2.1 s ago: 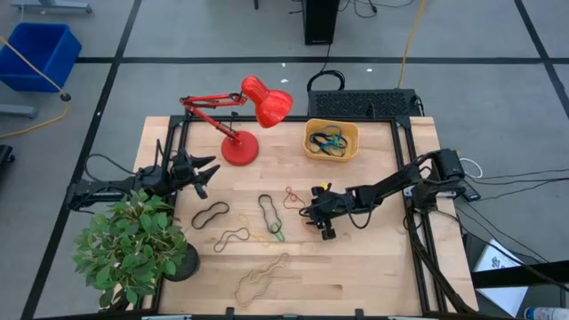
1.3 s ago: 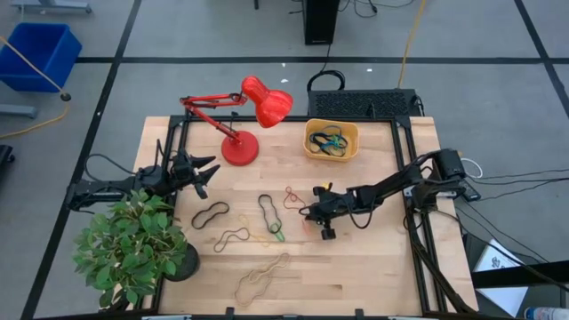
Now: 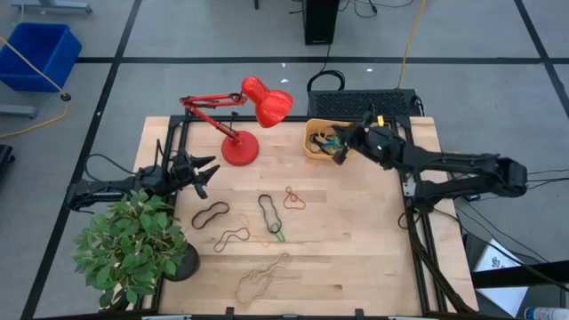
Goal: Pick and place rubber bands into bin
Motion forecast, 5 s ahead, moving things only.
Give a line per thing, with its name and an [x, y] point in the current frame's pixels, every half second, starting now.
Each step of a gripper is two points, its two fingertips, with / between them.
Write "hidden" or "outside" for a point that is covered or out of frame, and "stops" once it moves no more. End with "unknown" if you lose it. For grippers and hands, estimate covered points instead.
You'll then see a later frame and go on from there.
thin orange-red rubber band: [327, 133] [331, 141] [333, 143] hidden hidden hidden [336, 144] stops
red rubber band: [293, 199] [293, 199] [293, 199] [293, 199] [293, 199] [293, 199] [293, 199] [293, 199] [293, 199] [293, 201] [294, 165]
robot's right gripper: [334, 125]/[334, 125] [338, 136]/[338, 136] [335, 138]/[336, 137] [333, 140]/[339, 135] [318, 136]/[323, 128] [308, 163]/[309, 151] [298, 186]/[299, 176] [295, 196]/[296, 187] [296, 204]/[296, 196] [295, 200]/[295, 200] [295, 166]/[295, 166]

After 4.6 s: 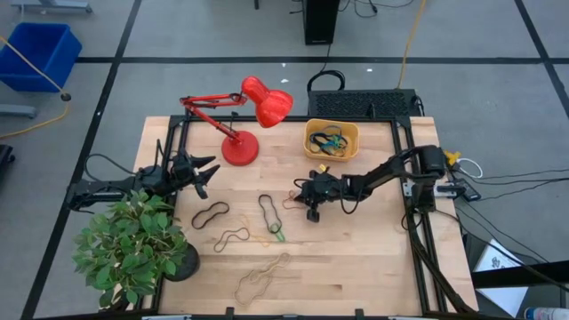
red rubber band: [293, 201] [294, 156] [308, 150] [322, 144] [331, 142] [333, 145] stops
robot's left gripper: [216, 158]/[220, 166] [216, 158]/[220, 166] [216, 158]/[220, 166] [215, 157]/[219, 165] [215, 157]/[219, 165] [215, 157]/[219, 165] [215, 156]/[218, 163] [221, 163]/[224, 170] [243, 171]/[246, 180] [269, 177]/[272, 187] [267, 189]/[269, 198]
robot's right gripper: [294, 199]/[294, 199] [302, 155]/[302, 155] [331, 119]/[331, 119] [337, 130]/[337, 130] [334, 143]/[334, 143] [332, 139]/[334, 138] [329, 131]/[336, 125] [329, 139]/[333, 129] [329, 139]/[334, 129] [331, 146]/[335, 136] [331, 147]/[335, 138]

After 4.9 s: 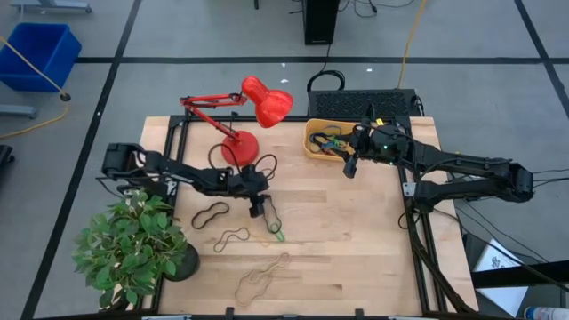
black rubber band: [270, 213] [270, 213] [271, 213] [273, 211] [279, 203] [289, 189] [294, 182] [295, 184] [296, 184] [301, 185] [314, 168]
robot's left gripper: [269, 188]/[271, 196] [261, 191]/[263, 200] [262, 196]/[262, 197] [265, 195]/[266, 195] [288, 178]/[288, 178] [301, 165]/[301, 165] [301, 169]/[301, 169] [301, 167]/[301, 168] [301, 166]/[301, 168] [301, 165]/[302, 169] [285, 166]/[286, 177]
robot's right gripper: [331, 147]/[335, 138] [332, 148]/[336, 138] [332, 149]/[336, 138] [332, 149]/[336, 139] [330, 152]/[334, 142] [324, 178]/[323, 167] [305, 181]/[305, 170] [300, 189]/[299, 183] [300, 186]/[300, 186] [301, 186]/[301, 186] [312, 170]/[312, 170]

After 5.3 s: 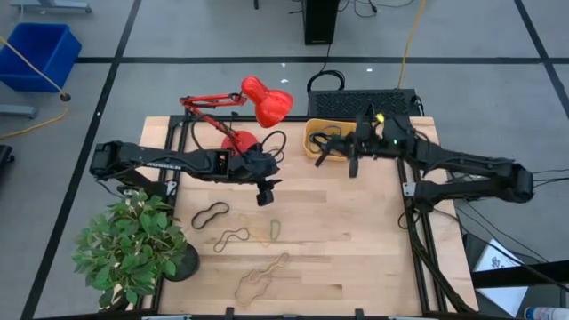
black rubber band: [323, 154] [336, 137] [326, 143] [324, 141] stops
green rubber band: [275, 230] [275, 230] [275, 230] [275, 230] [275, 230] [275, 230] [275, 230] [275, 230] [275, 230] [275, 220] [278, 198]
robot's left gripper: [279, 169]/[282, 179] [279, 169]/[282, 179] [279, 169]/[282, 179] [279, 169]/[282, 179] [279, 169]/[282, 179] [281, 177]/[282, 188] [280, 203]/[280, 213] [276, 213]/[276, 223] [276, 218]/[275, 223] [273, 219]/[273, 219] [278, 183]/[278, 183]
robot's right gripper: [327, 142]/[327, 142] [332, 126]/[332, 126] [331, 138]/[331, 138] [330, 141]/[331, 139] [329, 138]/[335, 129] [323, 158]/[324, 146] [326, 160]/[329, 149] [326, 159]/[329, 148] [325, 157]/[328, 146] [324, 158]/[328, 147] [322, 174]/[322, 164]

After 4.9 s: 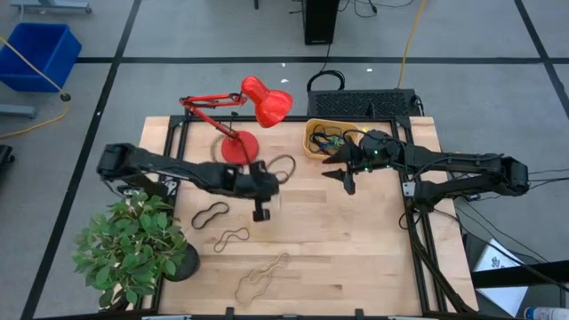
green rubber band: [276, 202] [288, 184] [288, 182] [288, 180] [290, 177] [295, 172] [310, 155] hidden hidden hidden hidden
robot's left gripper: [276, 191]/[277, 191] [288, 173]/[288, 173] [288, 169]/[288, 170] [289, 168]/[289, 168] [289, 164]/[289, 166] [289, 163]/[289, 168] [267, 172]/[271, 183] stops
robot's right gripper: [322, 172]/[323, 162] [314, 176]/[313, 165] [299, 186]/[297, 174] [292, 184]/[291, 173] [291, 183]/[291, 181] [292, 182]/[292, 182] [314, 151]/[314, 151] [329, 126]/[329, 126] [327, 143]/[327, 143] [328, 143]/[329, 142] [327, 146]/[332, 140]

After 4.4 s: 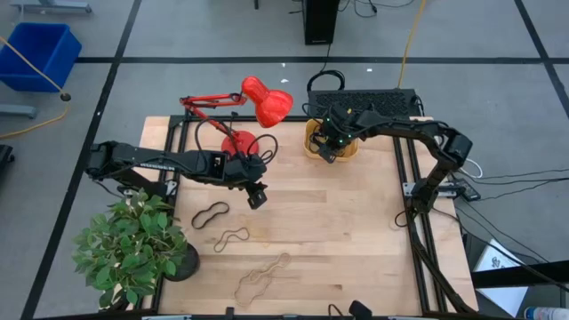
black rubber band: [211, 215] [211, 215] [211, 215] [211, 215] [211, 215] [212, 215] [222, 212] [272, 199] [287, 188] [292, 182] [293, 179]
robot's left gripper: [262, 175]/[267, 185] [265, 174]/[270, 184] [246, 178]/[250, 188] [221, 188]/[226, 198] [214, 198]/[218, 207] [217, 203]/[219, 206] [228, 203]/[229, 203] [271, 193]/[271, 193] [289, 177]/[289, 178] [295, 171]/[295, 172] [296, 169]/[296, 170]
robot's right gripper: [327, 146]/[328, 145] [327, 146]/[331, 141] [325, 137]/[331, 129] [332, 126]/[339, 118] [332, 126]/[339, 118] [332, 126]/[338, 118] [328, 136]/[333, 126] [323, 167]/[323, 156] [312, 187]/[310, 175] [312, 186]/[310, 174] [299, 188]/[299, 177]

